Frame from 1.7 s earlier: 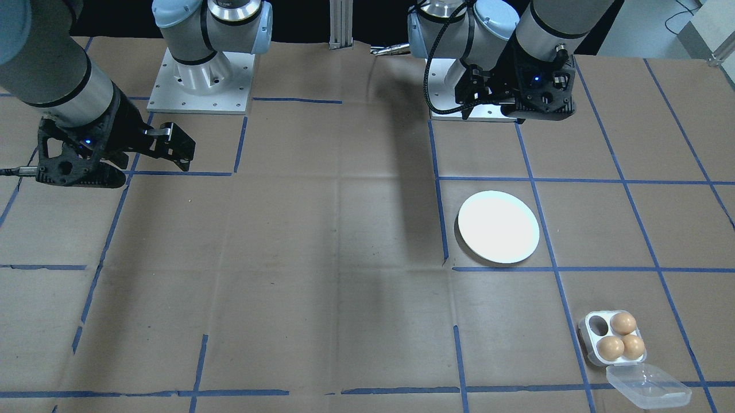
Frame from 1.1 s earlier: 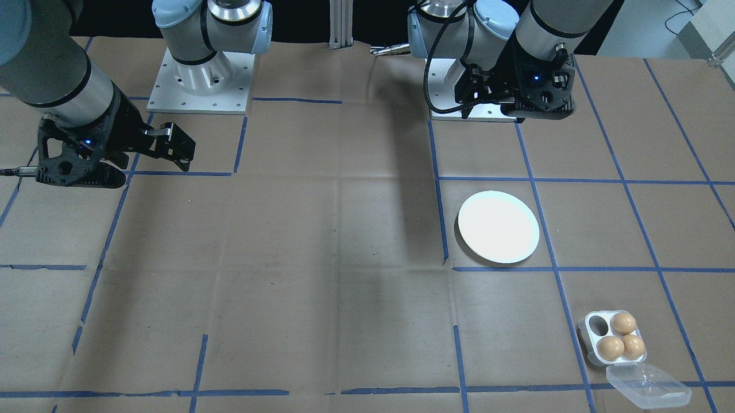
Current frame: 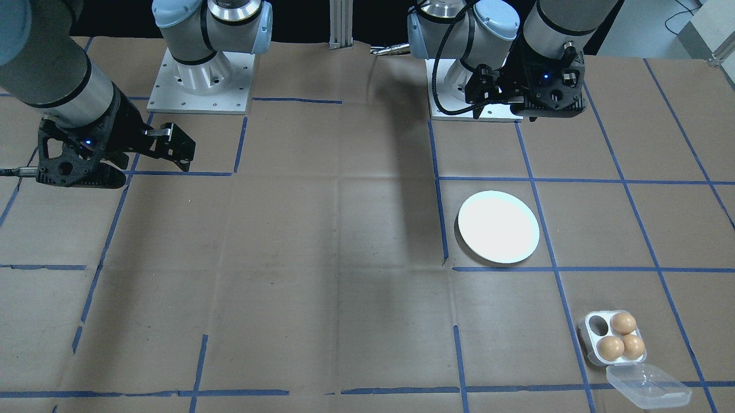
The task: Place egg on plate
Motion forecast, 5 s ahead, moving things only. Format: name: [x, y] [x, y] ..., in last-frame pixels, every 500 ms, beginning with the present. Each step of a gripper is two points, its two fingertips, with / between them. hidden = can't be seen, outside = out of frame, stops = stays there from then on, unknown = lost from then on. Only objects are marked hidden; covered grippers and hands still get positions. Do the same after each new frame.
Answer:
brown egg: [624, 322] [624, 322] [624, 322] [624, 322] [624, 322] [624, 322] [624, 322] [624, 322] [624, 322] [624, 319] [624, 302]
robot's left gripper: [530, 117]/[478, 114] [565, 140]/[513, 141] [638, 213]/[587, 218] [667, 287]/[617, 288] [656, 316]/[611, 315] [651, 319]/[609, 318] [655, 324]/[613, 323] [647, 324]/[612, 324] [634, 323]/[617, 323] [625, 322]/[625, 322] [630, 317]/[630, 317]

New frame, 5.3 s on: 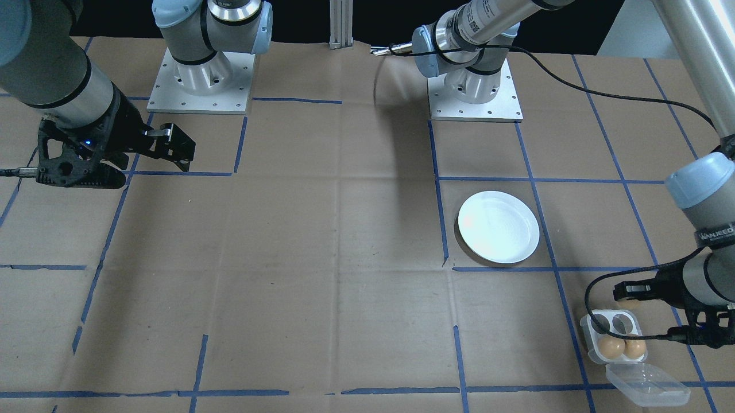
brown egg: [625, 294] [576, 257] [528, 221] [510, 223] [503, 239] [498, 250] stops
robot's left gripper: [628, 297]/[628, 297] [579, 235]/[577, 235] [529, 209]/[520, 210] [528, 210]/[494, 214] [542, 222]/[506, 223] [598, 260]/[555, 246] [646, 313]/[604, 280] [657, 341]/[622, 299] [657, 362]/[627, 317] [653, 367]/[628, 326] [647, 367]/[623, 327]

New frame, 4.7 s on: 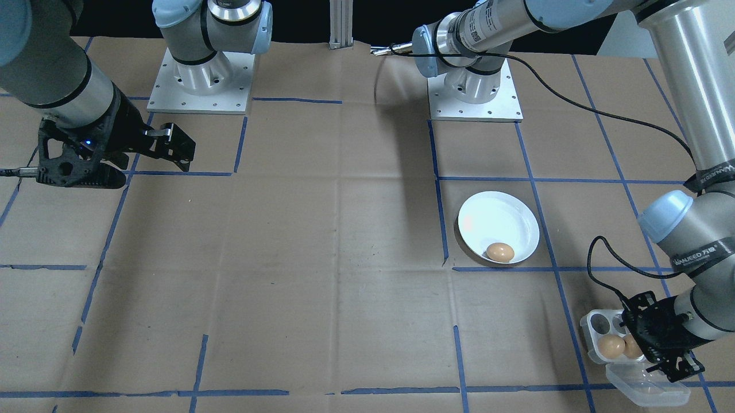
brown egg: [633, 345] [633, 344] [633, 343] [632, 337] [632, 329] [621, 312] [560, 252] [525, 220] [521, 223] [526, 225] [528, 227]
robot's left gripper: [651, 368]/[626, 326] [644, 367]/[621, 328] [634, 358]/[623, 339] [634, 352]/[629, 345] [642, 346]/[638, 339] [614, 300]/[610, 294] [549, 236]/[544, 230] [535, 232]/[507, 202] [547, 238]/[516, 209] [594, 260]/[551, 238] [635, 298]/[590, 291]

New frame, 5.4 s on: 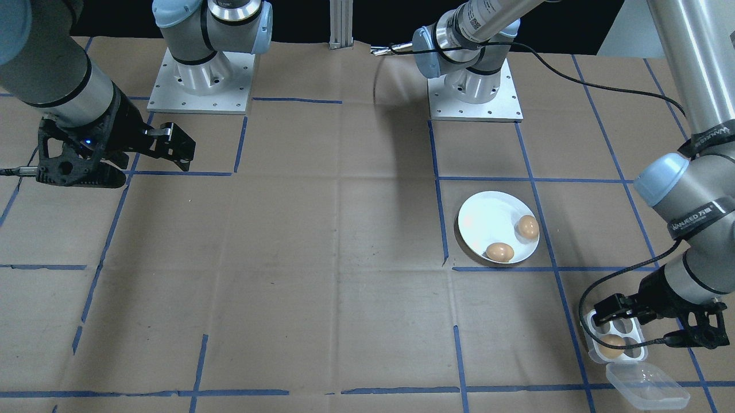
brown egg: [612, 345] [612, 345] [612, 345] [612, 345] [613, 347] [613, 349] [614, 352] [617, 350] [621, 346] [619, 317] [584, 281]
egg carton with clear lid: [632, 360] [632, 360] [632, 360] [632, 360] [628, 364] [622, 369] [616, 375] [613, 376] [611, 376] stops
robot's left gripper: [640, 320]/[598, 321] [647, 338]/[607, 341] [641, 339]/[602, 342] [634, 341]/[596, 343] [620, 343]/[599, 344] [610, 345]/[607, 345] [611, 346]/[608, 346] [612, 347]/[609, 347] [618, 341]/[616, 341] [624, 316]/[622, 316] [581, 266]/[579, 266]

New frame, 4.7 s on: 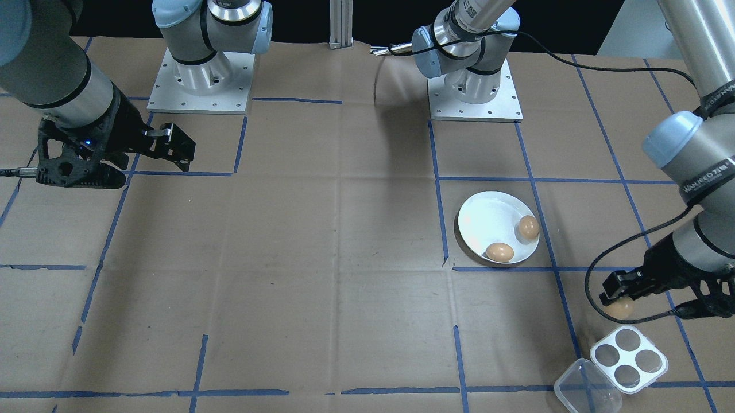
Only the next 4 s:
brown egg: [618, 306] [564, 265] [520, 232] [502, 222] [504, 228] [506, 234] stops
robot's left gripper: [615, 302]/[613, 302] [558, 246]/[553, 247] [524, 227]/[507, 229] [519, 212]/[484, 216] [523, 206]/[488, 211] [535, 189]/[494, 193] [514, 163]/[465, 165] [505, 152]/[455, 152] [507, 160]/[456, 159]

